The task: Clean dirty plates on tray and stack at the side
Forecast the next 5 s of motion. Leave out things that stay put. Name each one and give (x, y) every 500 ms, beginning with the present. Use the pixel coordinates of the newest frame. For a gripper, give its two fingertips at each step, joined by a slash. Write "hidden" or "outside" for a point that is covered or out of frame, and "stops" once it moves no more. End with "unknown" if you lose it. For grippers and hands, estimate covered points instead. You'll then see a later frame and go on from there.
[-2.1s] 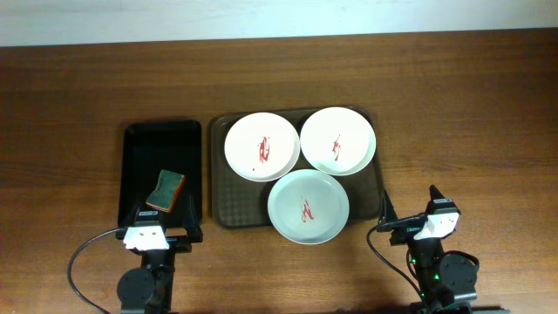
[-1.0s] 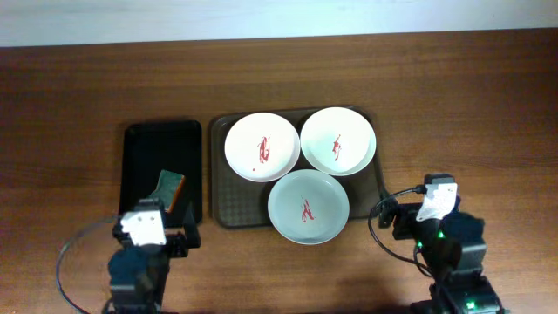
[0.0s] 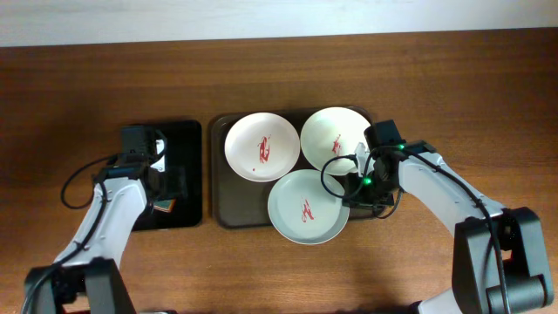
green and orange sponge: (166, 190) (172, 191) (173, 191) (179, 187) (180, 188) (180, 188) (176, 150) (198, 173) (191, 149) (185, 143) (230, 173)
pale blue plate: (308, 207) (308, 207) (308, 207) (301, 208) (296, 207) (292, 193) stops
pale pink plate: (262, 147) (262, 147) (262, 147) (261, 146) (258, 144) (247, 135) stops
robot's left gripper: (144, 189)/(177, 184) (155, 192)/(183, 190) (172, 190)/(172, 190) (177, 187)/(177, 187) (177, 187)/(177, 187) (177, 187)/(177, 187) (171, 151)/(171, 151) (199, 170)/(199, 170) (183, 144)/(183, 144) (176, 132)/(176, 132) (214, 161)/(214, 161)
robot's right gripper: (344, 204)/(352, 205) (345, 204)/(351, 205) (345, 205)/(351, 206) (333, 198)/(338, 198) (328, 211)/(329, 211) (330, 190)/(330, 190) stops

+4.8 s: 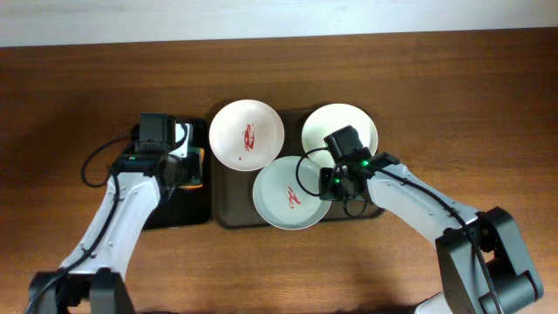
green and orange sponge: (191, 168) (289, 179) (288, 184) (288, 189) (270, 190) (180, 171) (188, 181) stops
pale blue plate: (292, 193) (292, 193) (292, 192) (293, 190) (293, 190) (292, 191) (316, 153) (323, 129) (359, 138) (395, 146) (431, 154)
robot's left gripper: (187, 167)/(187, 167) (289, 178)/(289, 178) (286, 192)/(286, 192) (291, 179)/(291, 179) (268, 178)/(268, 178) (174, 171)/(174, 171) (175, 178)/(196, 177) (186, 176)/(188, 176) (180, 179)/(194, 178) stops
robot's right gripper: (330, 190)/(330, 190) (330, 190)/(330, 190) (330, 190)/(330, 190) (331, 191)/(331, 191) (331, 192)/(333, 192) (332, 194)/(332, 194) (346, 138)/(346, 138) (367, 124)/(367, 124) (479, 167)/(479, 167) (354, 118)/(373, 119) (279, 125)/(299, 120)

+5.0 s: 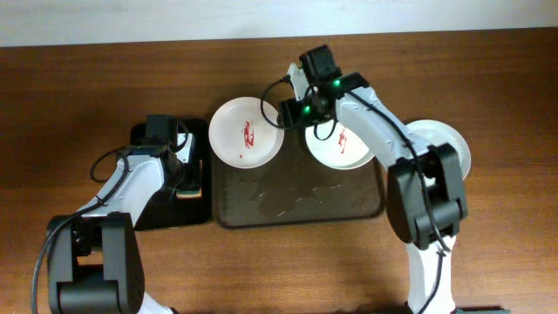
green and orange sponge: (189, 179) (189, 179) (188, 175) (180, 154) (170, 132) (182, 139) (231, 163) (278, 174) (276, 168) (273, 178) (249, 176)
pale pink plate: (247, 133) (256, 152) (266, 173) (268, 175) stops
robot's left gripper: (179, 179)/(196, 178) (179, 179)/(196, 178) (182, 178)/(193, 177) (175, 150)/(175, 150) (162, 131)/(162, 131) (177, 150)/(177, 150) (244, 157)/(244, 157) (269, 175)/(269, 175) (265, 162)/(265, 162) (263, 180)/(263, 180) (251, 186)/(251, 186)
robot's right gripper: (279, 125)/(299, 120) (278, 131)/(285, 129) (303, 173)/(304, 173) stops

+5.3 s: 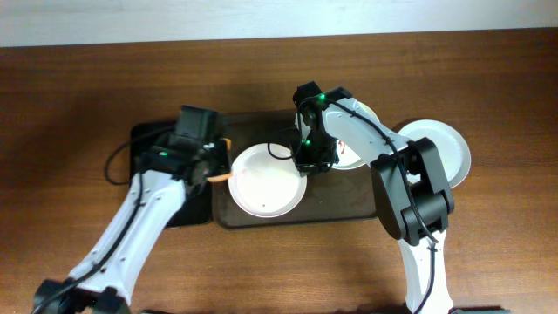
green and orange sponge: (218, 160) (190, 181) (191, 179) (191, 179) (197, 175) (233, 171) (235, 177) (209, 179) (193, 180) stops
pale pink plate: (268, 180) (278, 163) (276, 149) (264, 167) (264, 168) (263, 170) (269, 165) (279, 157) (286, 146) (322, 131) (448, 130)
robot's left gripper: (212, 156)/(212, 156) (187, 177)/(187, 177) (187, 174)/(187, 174) (187, 174)/(187, 174) (187, 171)/(187, 171) (241, 164)/(241, 164) (250, 173)/(250, 173) (188, 160)/(188, 160) (191, 175)/(191, 175) (184, 176)/(198, 175) (174, 169)/(205, 168)
robot's right gripper: (302, 176)/(305, 175) (314, 152)/(314, 152) (308, 151)/(308, 151) (296, 167)/(309, 167) (297, 162)/(305, 160) (297, 163)/(298, 163) (297, 163)/(298, 163) (299, 166)/(299, 166) (323, 131)/(323, 131) (337, 121)/(337, 121) (486, 157)/(486, 157)

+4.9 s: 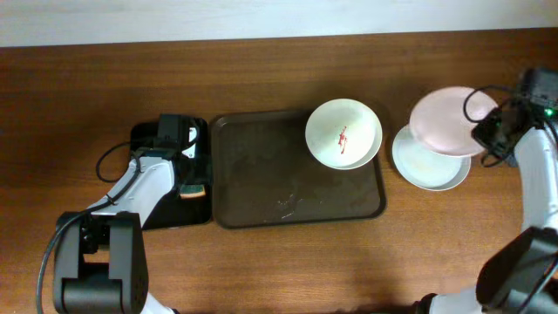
green and orange sponge: (193, 180) (192, 179) (187, 177) (183, 179) (184, 179) (184, 179) (187, 178) (186, 172) (183, 154) (173, 121) (181, 132)
pale pink plate: (453, 121) (432, 154) stops
pale green plate: (344, 133) (344, 133) (344, 133) (339, 136) (317, 152) (295, 167) stops
robot's left gripper: (174, 171)/(205, 170) (181, 165)/(200, 165) (177, 182)/(194, 181) (171, 174)/(203, 171) (171, 174)/(203, 171) (179, 180)/(201, 178) (173, 176)/(193, 174) (177, 176)/(192, 175) (176, 160)/(176, 160) (162, 116)/(162, 116) (174, 139)/(174, 139)
robot's right gripper: (491, 142)/(491, 142) (442, 150)/(453, 160) (396, 146)/(406, 150) (372, 127)/(385, 128) (370, 146)/(370, 146) (330, 165)/(333, 166) (330, 165)/(333, 166) (329, 166)/(334, 167) (328, 164)/(330, 164) stops

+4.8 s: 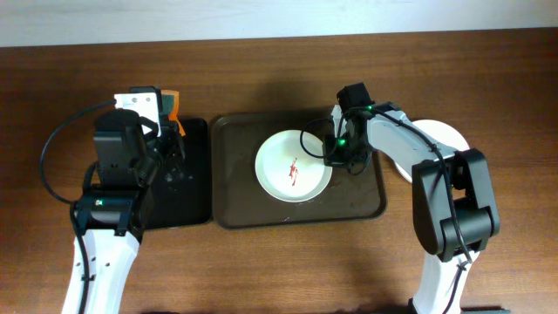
green and orange sponge: (169, 113) (198, 160) (290, 146) (279, 161) (209, 161) (188, 179) (189, 181) stops
pale green plate: (294, 166) (294, 166) (294, 166) (293, 167) (293, 167) (293, 167) (293, 168) (292, 169) (302, 159) (316, 134) (317, 125)
robot's left gripper: (161, 116)/(161, 116) (195, 157)/(195, 157) (290, 144)/(290, 144) (291, 174)/(291, 174) (204, 159)/(204, 159) (166, 172)/(197, 171) (175, 183)/(202, 182) (164, 172)/(205, 171) (160, 164)/(203, 162) stops
robot's right gripper: (328, 164)/(328, 164) (328, 164)/(328, 164) (328, 165)/(328, 165) (328, 166)/(328, 166) (326, 166)/(331, 167) (326, 167)/(331, 167) (327, 168)/(331, 168) (326, 169)/(332, 169) (337, 152)/(337, 152) (347, 127)/(347, 127) (342, 118)/(342, 118)

